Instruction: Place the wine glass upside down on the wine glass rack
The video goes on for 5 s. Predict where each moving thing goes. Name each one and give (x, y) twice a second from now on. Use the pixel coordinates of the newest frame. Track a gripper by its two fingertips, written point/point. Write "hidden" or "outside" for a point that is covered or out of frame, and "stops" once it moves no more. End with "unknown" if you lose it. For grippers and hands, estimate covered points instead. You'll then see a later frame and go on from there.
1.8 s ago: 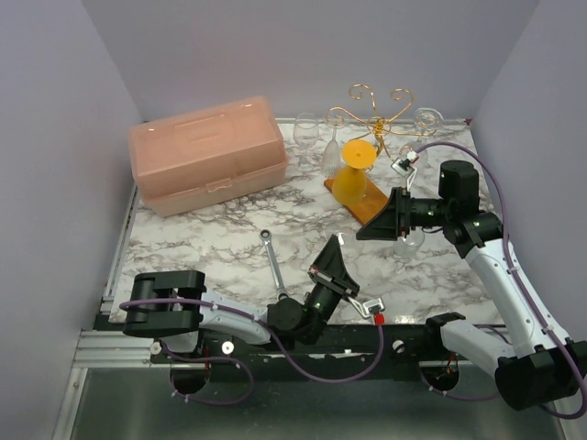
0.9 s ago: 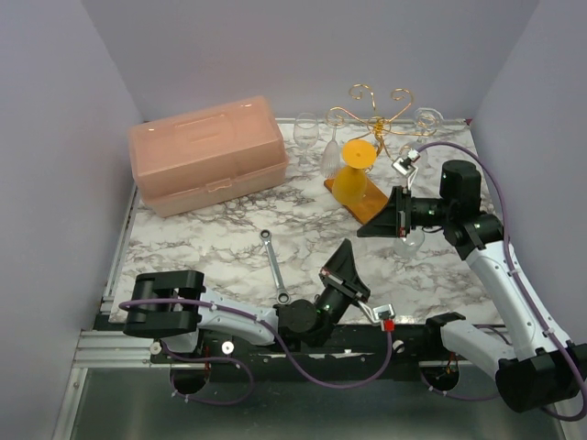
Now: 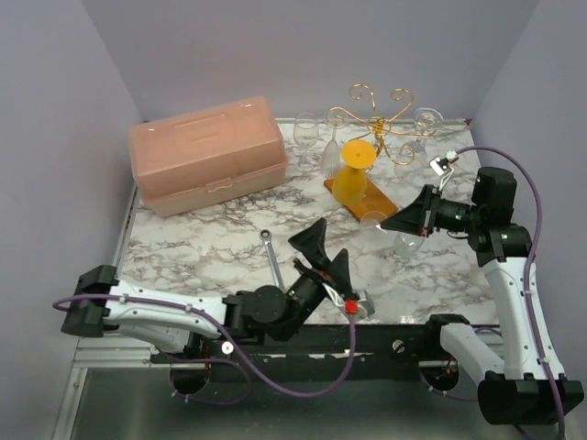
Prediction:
ribbed clear flute glass: (371, 234) (384, 219) (396, 204) (405, 189) (409, 177) (409, 170) (403, 168) (392, 169) (384, 171) (383, 172) (387, 176)
robot's left gripper: (327, 220)/(346, 250) (262, 185)/(297, 215) (247, 193)/(281, 219) (240, 194)/(274, 219) (235, 194)/(270, 218) stops
robot's right gripper: (382, 222)/(382, 222) (400, 208)/(400, 208) (412, 183)/(412, 183) (427, 171)/(427, 171) (433, 158)/(432, 158) (437, 145)/(437, 145) (428, 143)/(428, 144) (417, 141)/(417, 141) (407, 143)/(407, 143) (406, 146)/(406, 147) (409, 154)/(409, 154)

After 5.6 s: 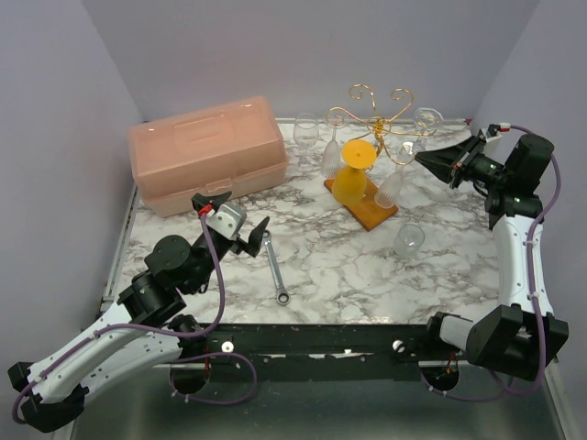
robot's right gripper: (417, 155)/(417, 157) (418, 151)/(417, 159) (424, 151)/(422, 161) (431, 160)/(430, 168) (432, 167)/(432, 174) (429, 176)/(433, 180) (433, 187)/(445, 186) (424, 203)/(447, 192) (423, 214)/(442, 201) (414, 233)/(424, 225) (415, 230)/(419, 227)

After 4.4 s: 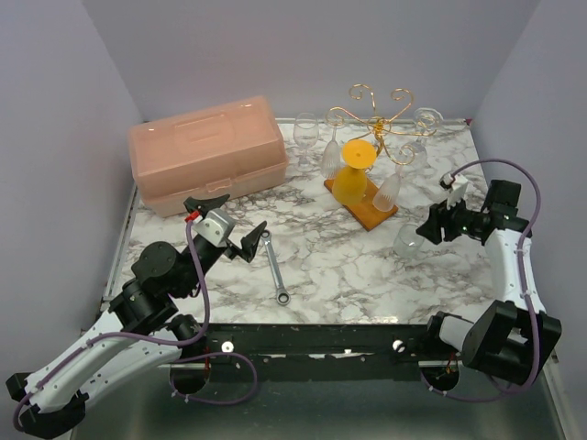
wide clear wine glass: (408, 241) (408, 241) (408, 241) (401, 251) (387, 257) (377, 263) (372, 266) stops
robot's left gripper: (232, 196)/(266, 221) (232, 196)/(266, 222) (233, 196)/(267, 222) (237, 197)/(270, 223) (247, 205)/(278, 228) (272, 255)/(294, 261) (306, 276)/(322, 278) (314, 279)/(330, 280) (316, 280)/(331, 280) (320, 281)/(335, 281) (321, 283)/(336, 281)
robot's right gripper: (416, 230)/(428, 222) (416, 229)/(420, 227) (415, 229)/(417, 228) (408, 238)/(409, 236) (392, 238)/(393, 237) (380, 245)/(381, 243) (378, 246)/(379, 244) stops

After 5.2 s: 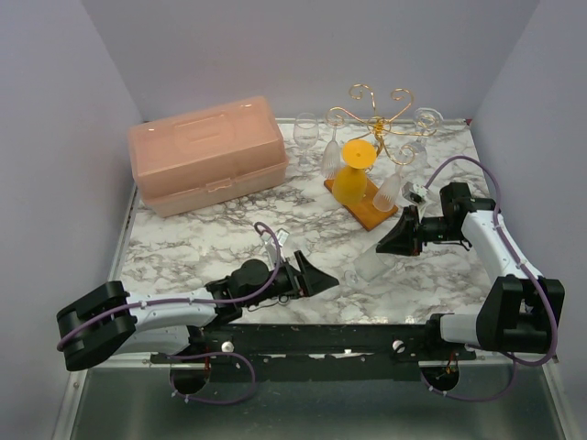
wide clear wine glass: (368, 266) (368, 268) (367, 262) (367, 255) (367, 254) (367, 255) (360, 264) (337, 272) (324, 297) (318, 292) (323, 290)
robot's left gripper: (322, 281)/(338, 280) (323, 281)/(339, 280) (322, 278)/(338, 277) (327, 274)/(343, 273) (336, 270)/(347, 267) (345, 264)/(349, 263) (343, 264)/(343, 264) (310, 265)/(311, 265) (304, 274)/(304, 275) (303, 273)/(303, 274) (315, 274)/(315, 275)
robot's right gripper: (376, 248)/(376, 246) (375, 249)/(375, 248) (374, 249)/(374, 248) (375, 237)/(375, 235) (374, 236)/(374, 234) (373, 237)/(373, 235) (375, 255)/(374, 233) (381, 264)/(381, 231) (383, 243)/(389, 213) (382, 228)/(389, 203) (379, 222)/(386, 206)

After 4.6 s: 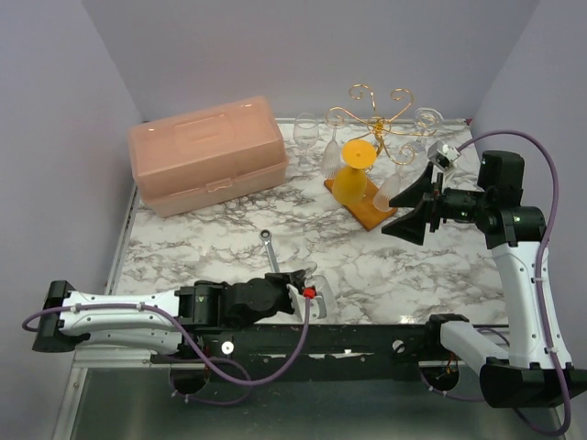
wide clear wine glass: (318, 291) (323, 290) (329, 288) (332, 284) (343, 277) (353, 270) (361, 263) (369, 256) (374, 253) (377, 253) (379, 253)
robot's left gripper: (304, 273)/(305, 274) (316, 274)/(316, 275) (321, 273)/(321, 274) (325, 273)/(325, 273) (338, 270)/(338, 271) (348, 267)/(348, 267) (350, 259)/(350, 259) (366, 249)/(366, 250) (375, 248)/(375, 248) stops
robot's right gripper: (382, 227)/(389, 203) (378, 223)/(384, 208) (377, 225)/(381, 213) (375, 220)/(379, 215) (374, 217)/(375, 221) (374, 222)/(378, 224) (379, 223)/(385, 224) (382, 229)/(387, 230) (383, 237)/(385, 237) stops

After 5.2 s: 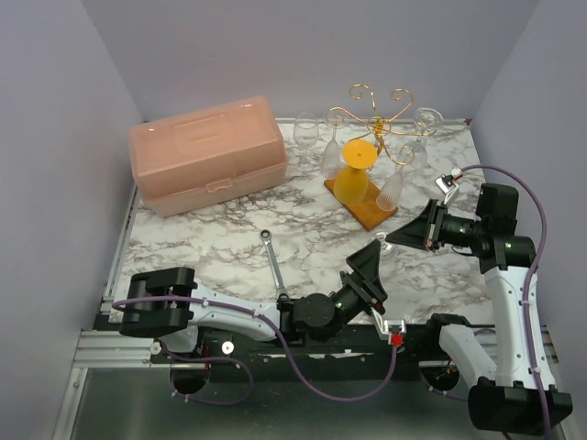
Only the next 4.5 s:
wide clear wine glass: (382, 252) (400, 247) (422, 239) (444, 231) (463, 204) (467, 165) (455, 120) (439, 92) (413, 76) (396, 78)
robot's left gripper: (380, 243)/(379, 256) (324, 219)/(346, 251) (244, 197)/(276, 224) (227, 206)/(260, 230) (227, 206)/(260, 230) (222, 204)/(255, 226) stops
robot's right gripper: (388, 236)/(388, 236) (401, 233)/(402, 233) (421, 222)/(421, 222) (439, 216)/(440, 216) (458, 191)/(459, 192) (467, 153)/(468, 154) (452, 108)/(452, 109) (439, 79)/(440, 80) (414, 63)/(415, 64) (400, 65)/(400, 66)

